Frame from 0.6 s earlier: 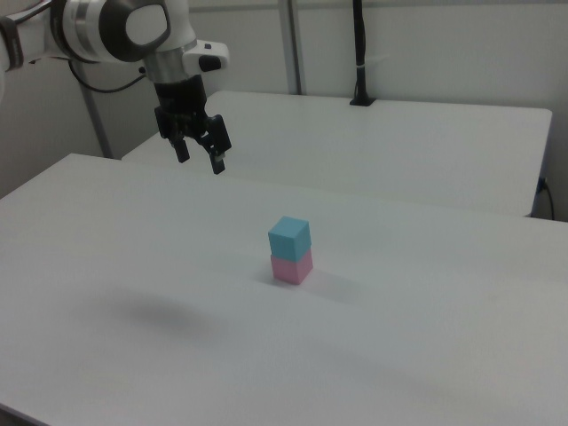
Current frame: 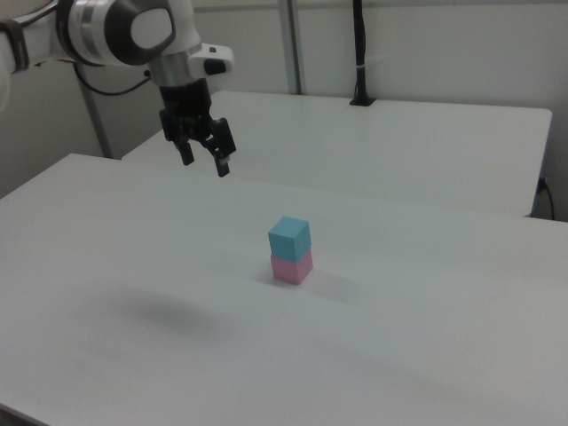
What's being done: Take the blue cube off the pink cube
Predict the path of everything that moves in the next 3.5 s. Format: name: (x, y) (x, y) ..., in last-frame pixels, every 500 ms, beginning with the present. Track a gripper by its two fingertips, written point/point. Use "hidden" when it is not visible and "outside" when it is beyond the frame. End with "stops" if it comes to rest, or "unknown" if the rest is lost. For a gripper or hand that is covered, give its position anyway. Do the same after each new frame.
blue cube: (289, 239) (289, 239) (286, 242) (274, 254) (261, 266) (253, 277) (250, 286) (248, 296)
gripper: (222, 174)/(190, 164) (289, 215)/(258, 203) (303, 238)/(271, 229) (301, 237)/(281, 233) (285, 239)/(265, 235) (259, 282)/(235, 277) (258, 251)/(222, 246) (203, 180)/(173, 173)

